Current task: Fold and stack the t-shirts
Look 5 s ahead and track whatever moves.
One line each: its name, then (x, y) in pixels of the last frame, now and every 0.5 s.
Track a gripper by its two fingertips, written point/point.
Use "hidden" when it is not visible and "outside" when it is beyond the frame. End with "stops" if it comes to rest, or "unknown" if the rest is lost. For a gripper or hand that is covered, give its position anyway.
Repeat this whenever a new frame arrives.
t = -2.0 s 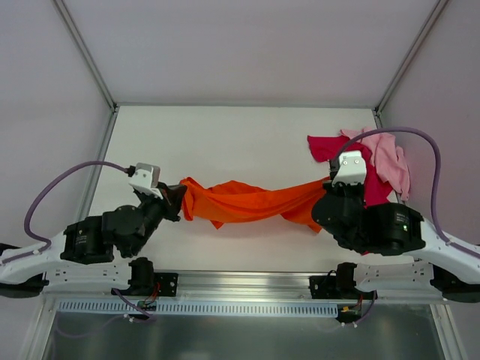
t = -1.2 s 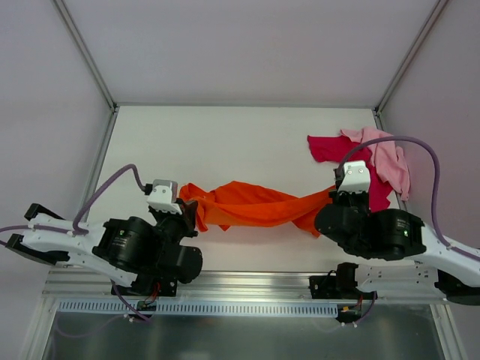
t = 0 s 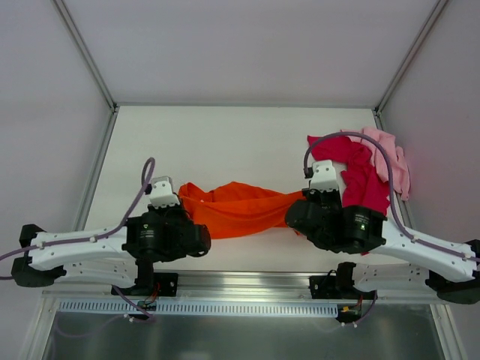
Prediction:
orange t-shirt: (241, 211) (245, 193) (245, 155) (241, 128) (243, 122) (247, 152) (253, 175) (242, 162) (239, 155) stops
robot's left gripper: (179, 199)/(180, 199) (182, 159)/(183, 158) (181, 91)/(182, 91) (174, 72)/(175, 72) (167, 64)/(168, 64) (132, 118)/(133, 118) (144, 114)/(146, 114) (170, 91)/(171, 91) (183, 97)/(184, 97) (177, 90)/(178, 90) (174, 86)/(175, 86)
robot's right gripper: (324, 184)/(324, 184) (327, 160)/(327, 160) (317, 110)/(317, 110) (329, 86)/(329, 86) (343, 67)/(343, 67) (375, 109)/(375, 109) (369, 105)/(369, 105) (321, 89)/(321, 89) (307, 104)/(307, 104) (311, 92)/(311, 92) (321, 96)/(321, 96)

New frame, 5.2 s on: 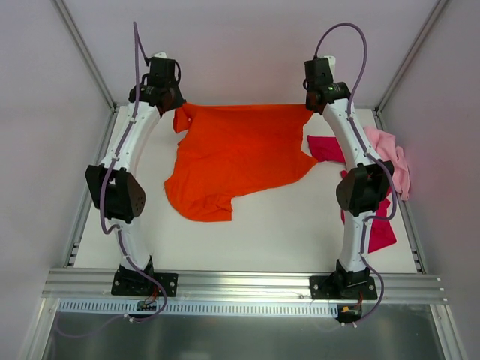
orange t-shirt: (237, 156) (235, 168) (234, 174) (234, 174) (234, 174) (234, 174) (234, 174) (234, 174) (234, 174) (232, 179) (228, 184)
robot's left gripper: (177, 103)/(178, 103) (183, 146)/(183, 146) (183, 168)/(184, 168) (182, 174)/(186, 173) (180, 168)/(198, 165) (181, 177)/(202, 173) (203, 189)/(223, 187) (212, 200)/(232, 200) (206, 209)/(226, 211) (201, 225)/(213, 224) (184, 226)/(187, 225)
robot's right gripper: (320, 105)/(320, 105) (311, 124)/(311, 124) (305, 144)/(305, 144) (300, 147)/(314, 146) (297, 164)/(317, 164) (300, 168)/(319, 168) (293, 165)/(310, 167) (293, 154)/(311, 157) (295, 154)/(313, 157) (296, 143)/(315, 146) (299, 152)/(318, 155)

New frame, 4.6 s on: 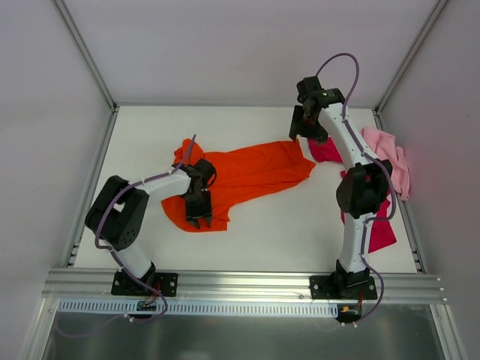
robot's left gripper: (199, 227)/(209, 225) (179, 225)/(183, 223) (167, 223)/(170, 221) (158, 225)/(174, 216) (158, 224)/(177, 212) (165, 220)/(170, 218) (160, 226)/(174, 217) (159, 226)/(174, 218) (160, 227)/(174, 218) stops
robot's right gripper: (297, 141)/(316, 145) (300, 154)/(319, 158) (297, 169)/(316, 173) (284, 153)/(302, 157) (282, 157)/(299, 160) (293, 151)/(293, 151) (293, 153)/(305, 156) (290, 159)/(304, 162) (289, 162)/(289, 162) (289, 147)/(289, 147) (287, 138)/(304, 142)

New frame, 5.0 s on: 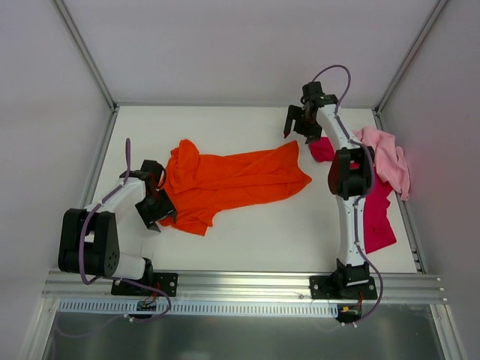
robot's left gripper: (160, 230)/(173, 222) (160, 230)/(179, 218) (162, 226)/(182, 213) (163, 229)/(182, 215) (163, 232)/(181, 218) (164, 229)/(181, 215) (173, 227)/(180, 221) (176, 223)/(177, 223) (176, 192)/(177, 192) (174, 187)/(174, 187) (174, 187)/(174, 187)
robot's right gripper: (286, 137)/(306, 143) (309, 157)/(332, 162) (305, 195)/(328, 199) (296, 188)/(316, 193) (299, 182)/(317, 187) (300, 176)/(312, 180) (303, 177)/(311, 180) (307, 178)/(307, 178) (305, 178)/(305, 178) (301, 163)/(310, 167) (312, 184)/(321, 187)

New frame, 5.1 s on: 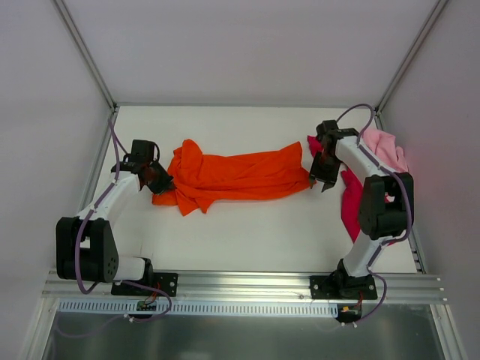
orange t-shirt: (231, 176) (231, 177) (231, 177) (231, 176) (231, 175) (231, 174) (228, 166) (228, 165) (227, 160) (227, 158) (227, 156)
robot's left gripper: (174, 187)/(174, 187) (173, 191)/(174, 190) (173, 191)/(174, 190) (173, 191)/(173, 190) (171, 191)/(172, 190) (171, 191)/(172, 190) (173, 164)/(174, 163) (172, 162)/(172, 162) (168, 147)/(169, 146) stops
robot's right gripper: (313, 187)/(322, 190) (308, 190)/(319, 193) (306, 184)/(316, 187) (305, 173)/(315, 177) (310, 182)/(310, 182) (311, 178)/(311, 178) (311, 140)/(311, 140) (307, 145)/(307, 145) (305, 131)/(305, 131) stops

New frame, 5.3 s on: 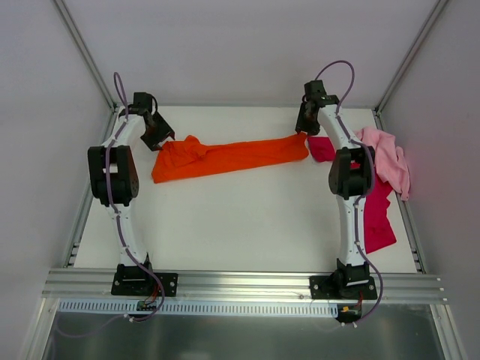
orange t-shirt: (227, 157) (227, 157) (227, 157) (227, 157) (227, 157) (227, 157) (227, 158) (227, 162) (229, 164) stops
robot's left gripper: (162, 148)/(173, 139) (156, 135)/(173, 119) (198, 148)/(215, 137) (200, 171)/(217, 161) (199, 175)/(216, 165) (195, 164)/(213, 154) (192, 163)/(210, 153) (190, 168)/(206, 158) (195, 152)/(210, 140) (201, 147)/(216, 134) (192, 131)/(211, 119)
robot's right gripper: (300, 133)/(307, 135) (293, 129)/(315, 133) (273, 129)/(292, 134) (267, 132)/(286, 137) (261, 151)/(280, 155) (261, 138)/(279, 142) (268, 144)/(286, 149) (267, 151)/(285, 156) (259, 183)/(279, 185) (246, 206)/(265, 202) (244, 172)/(265, 165)

